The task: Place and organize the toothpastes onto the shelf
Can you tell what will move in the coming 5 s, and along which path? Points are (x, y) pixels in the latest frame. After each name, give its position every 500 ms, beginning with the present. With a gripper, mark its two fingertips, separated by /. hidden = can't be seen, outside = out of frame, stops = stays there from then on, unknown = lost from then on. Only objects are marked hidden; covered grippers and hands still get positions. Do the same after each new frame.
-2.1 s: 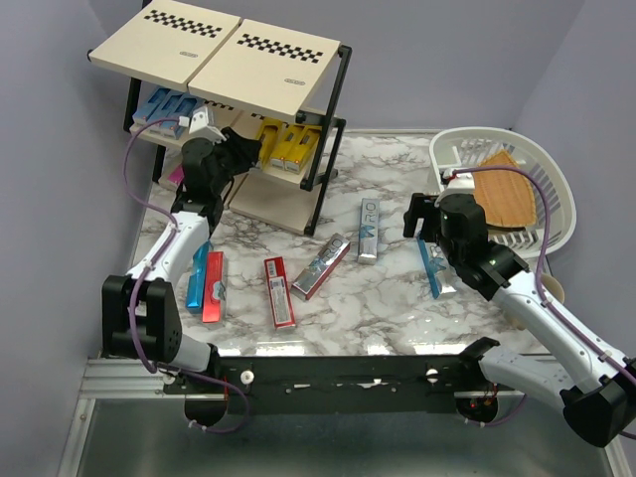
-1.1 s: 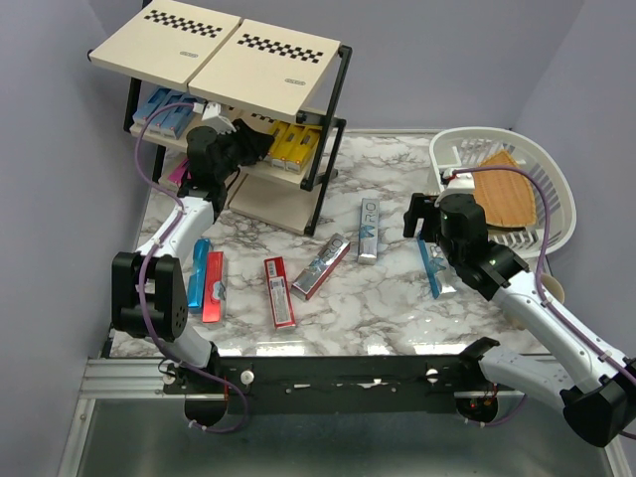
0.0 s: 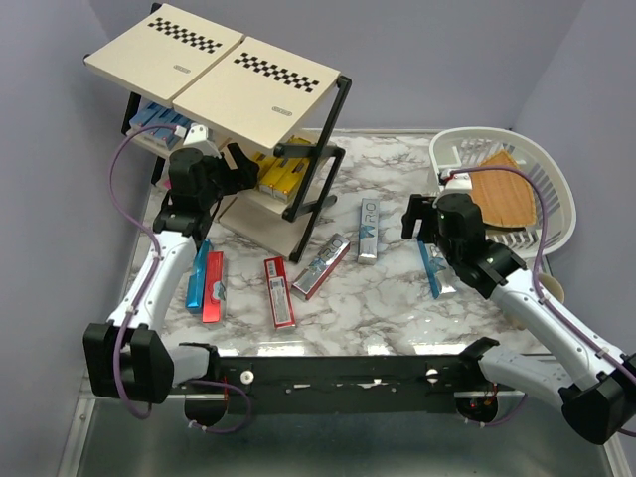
beige three-tier shelf: (231, 130) (229, 132) (226, 139) (225, 141) (225, 141) (225, 141) (225, 141) (228, 138) (238, 131) (249, 122) (255, 117)
yellow toothpaste box: (260, 167) (258, 170) (255, 178) (252, 180) (252, 180) (252, 180) (252, 180) (257, 176) (271, 165) (290, 149) (301, 140)
yellow toothpaste box: (277, 169) (275, 172) (268, 183) (265, 186) (265, 186) (265, 186) (265, 186) (271, 183) (287, 171) (308, 155) (320, 145)
yellow toothpaste box: (292, 175) (289, 178) (282, 189) (278, 193) (278, 193) (278, 193) (278, 193) (285, 189) (302, 177) (323, 159) (336, 148)
red toothpaste box with white label: (279, 292) (278, 295) (274, 303) stops
robot's left gripper: (228, 169)/(257, 164) (235, 165)/(260, 160) (236, 166)/(258, 157) (235, 165)/(253, 151) (228, 167)/(243, 150) (210, 177)/(226, 158) (215, 206)/(229, 187) (229, 209)/(241, 189) (243, 198)/(253, 179) (270, 182)/(281, 165) (278, 167)/(293, 153)
robot's right gripper: (405, 216)/(437, 216) (401, 221)/(432, 220) (401, 220)/(433, 220) (392, 223)/(422, 220) (352, 200)/(374, 191) (346, 197)/(367, 188) (349, 197)/(370, 188) (350, 198)/(372, 189) (353, 197)/(375, 188) (364, 201)/(388, 192) (372, 206)/(399, 198)

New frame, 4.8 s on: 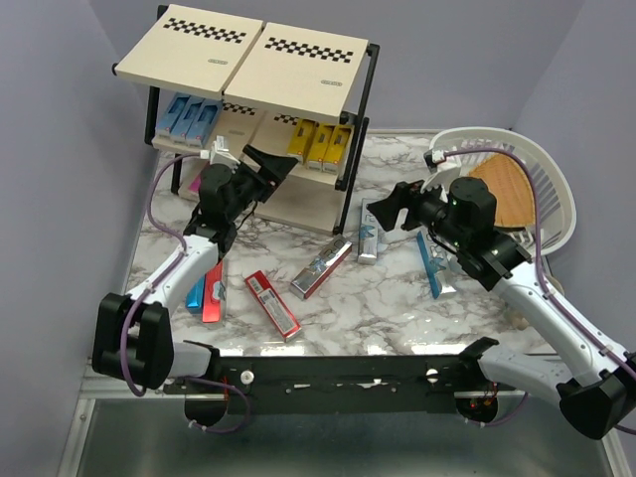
robot's left gripper: (282, 173)/(295, 158) (261, 145)/(277, 134) (274, 142)/(287, 132) (286, 137)/(296, 127) (295, 138)/(303, 131) (296, 140)/(305, 133) (268, 149)/(282, 141) (214, 212)/(247, 209) (197, 240)/(233, 240) (199, 240)/(235, 242) (232, 241)/(265, 250)
robot's right gripper: (370, 204)/(395, 196) (374, 208)/(401, 200) (377, 209)/(404, 200) (377, 210)/(405, 202) (378, 211)/(405, 203) (378, 211)/(405, 203) (380, 210)/(408, 203) (377, 227)/(405, 230) (355, 202)/(383, 208) (364, 214)/(388, 221) (370, 224)/(386, 229)

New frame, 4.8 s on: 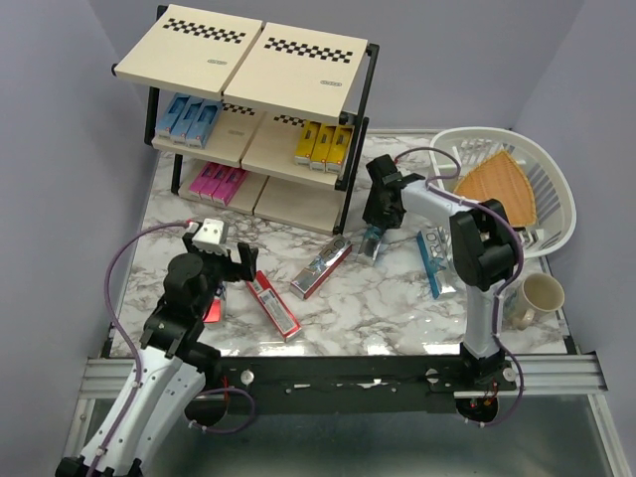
silver and blue toothpaste box: (374, 234) hidden hidden hidden hidden (373, 250) (369, 248) (370, 234) (351, 176) (304, 91) (222, 38)
robot's left gripper: (223, 242)/(257, 249) (270, 244)/(300, 259) (339, 256)/(366, 280) (360, 256)/(389, 279) (353, 263)/(380, 284) (360, 264)/(376, 277) (358, 261)/(372, 272) (349, 251)/(363, 265) (321, 197)/(338, 211) (279, 114)/(301, 127) (203, 59)/(225, 66)
robot's right gripper: (368, 223)/(386, 228) (376, 236)/(392, 242) (376, 236)/(392, 245) (373, 240)/(388, 250) (370, 240)/(384, 250) (369, 241)/(383, 251) (367, 233)/(385, 246) (387, 184)/(417, 199) (469, 158)/(502, 180) (456, 171)/(492, 189) (426, 179)/(464, 185)

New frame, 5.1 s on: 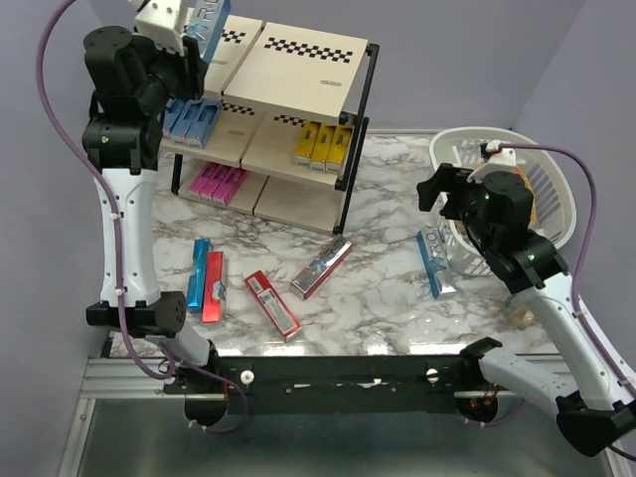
silver and blue toothpaste box: (202, 33) (148, 32) (148, 31) (149, 35) stops
silver and blue toothpaste box: (435, 263) (435, 263) (435, 263) (435, 263) (435, 263) (435, 263) (435, 263) (435, 264) (432, 267) (429, 269) (422, 270)
robot's left gripper: (185, 56)/(207, 62) (130, 58)/(152, 63) (127, 47)/(148, 52) (119, 40)/(146, 48) (123, 39)/(143, 44) (111, 33)/(151, 42) (89, 62)/(137, 61) (117, 118)/(168, 114) (160, 176)/(203, 172) (174, 183)/(216, 181) (182, 187)/(223, 186)
robot's right gripper: (420, 184)/(457, 188) (400, 197)/(435, 197) (393, 196)/(426, 195) (390, 195)/(423, 194) (390, 195)/(423, 194) (390, 195)/(423, 195) (391, 221)/(424, 221) (400, 237)/(433, 236) (403, 245)/(435, 244) (392, 250)/(424, 250) (378, 249)/(410, 244)

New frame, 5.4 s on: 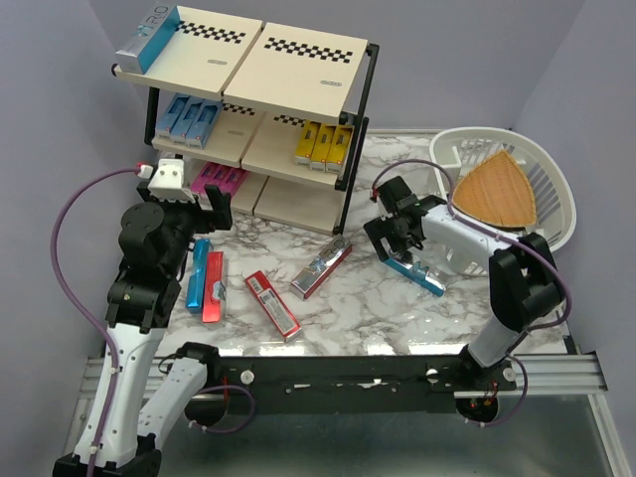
silver and blue toothpaste box: (416, 271) (411, 278) (396, 294) (391, 297) (388, 295) (373, 278) (365, 271) (361, 270) (360, 268) (361, 262) (358, 229)
robot's left gripper: (189, 190)/(229, 192) (212, 198)/(251, 209) (234, 208)/(270, 225) (252, 217)/(283, 236) (291, 230)/(317, 252) (324, 271)/(346, 302) (337, 280)/(357, 313) (340, 276)/(364, 304) (347, 275)/(367, 296) (347, 276)/(361, 291) (344, 265)/(358, 279)
robot's right gripper: (384, 257)/(412, 242) (380, 267)/(403, 258) (377, 269)/(401, 275) (376, 284)/(399, 287) (377, 282)/(396, 286) (368, 257)/(385, 266) (362, 248)/(377, 260) (360, 247)/(375, 259) (359, 246)/(373, 258) (358, 243)/(374, 258) (363, 221)/(387, 242)

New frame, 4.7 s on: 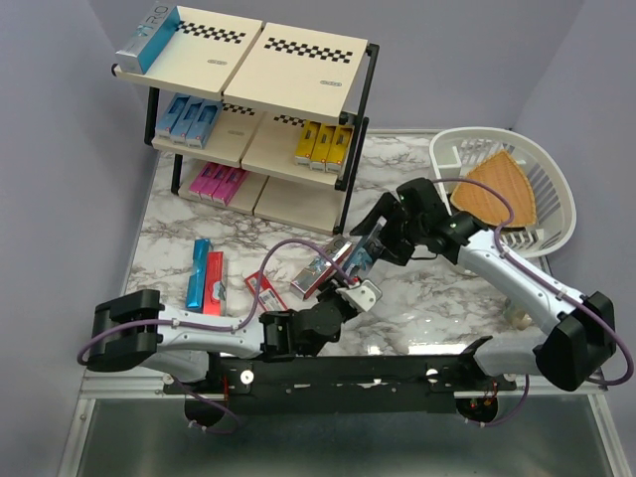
silver and blue toothpaste box: (362, 257) (355, 210) (349, 163) (320, 87) (238, 26) (186, 28) (178, 37) (181, 41) (181, 41) (179, 41) (174, 41)
robot's left gripper: (346, 272)/(361, 285) (340, 265)/(354, 280) (336, 227)/(353, 241) (298, 107)/(322, 119) (215, 34)/(241, 40) (170, 42)/(192, 46) (166, 52)/(187, 55) (153, 43)/(189, 49) (153, 43)/(192, 46) (152, 53)/(185, 53) (155, 53)/(177, 54)
robot's right gripper: (353, 233)/(377, 255) (377, 203)/(402, 224) (423, 178)/(456, 191) (433, 194)/(469, 204) (416, 205)/(451, 209) (405, 209)/(440, 210) (398, 208)/(431, 209) stops

